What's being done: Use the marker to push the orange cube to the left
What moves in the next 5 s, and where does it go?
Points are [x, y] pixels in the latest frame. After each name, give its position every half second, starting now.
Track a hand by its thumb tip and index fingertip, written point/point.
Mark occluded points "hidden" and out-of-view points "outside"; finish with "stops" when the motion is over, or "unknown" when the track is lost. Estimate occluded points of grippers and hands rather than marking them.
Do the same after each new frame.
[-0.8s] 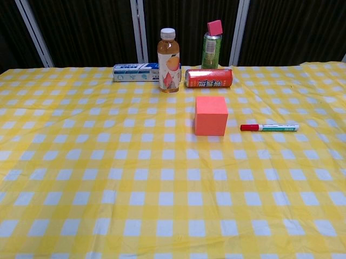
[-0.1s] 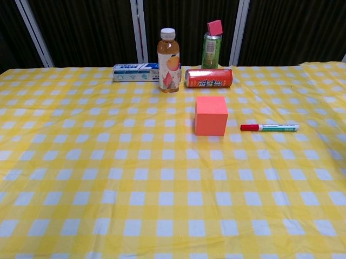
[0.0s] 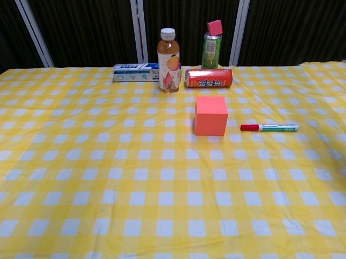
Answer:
orange cube: [211, 116] [211, 116] [211, 116] [211, 116] [211, 116] [211, 116] [211, 116] [211, 116] [208, 116] [189, 115] [177, 114]
marker with red cap: [270, 128] [270, 128] [270, 128] [270, 128] [270, 128] [271, 129] [271, 122] [271, 119] [254, 119] [233, 118] [222, 118]
five-fingered robot hand: outside [287, 105]/[276, 81] [281, 118]/[272, 96] [277, 128]/[269, 111] [274, 131]/[269, 119] [272, 133]/[271, 123] [273, 127]/[274, 118] [273, 124]/[273, 115] [257, 125]/[257, 116] [236, 123]/[236, 114] [225, 122]/[224, 114]

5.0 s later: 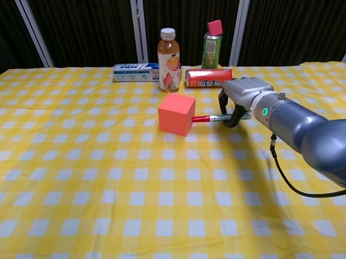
orange cube: [177, 114] [177, 114] [166, 114] [150, 116] [144, 118] [144, 118] [131, 119] [117, 122] stops
marker with red cap: [222, 118] [226, 115] [213, 112] [195, 113] [196, 114] [195, 112] [176, 112] [163, 114] [203, 113] [243, 112] [262, 124]
five-fingered robot hand: [225, 122]/[224, 114] [230, 120]/[229, 111] [217, 117]/[217, 108] [199, 118]/[199, 110] [200, 119]/[200, 110] [200, 118]/[200, 109] [182, 117]/[182, 108] [169, 120]/[169, 110] [207, 118]/[207, 109] [246, 118]/[246, 108] [269, 124]/[264, 110]

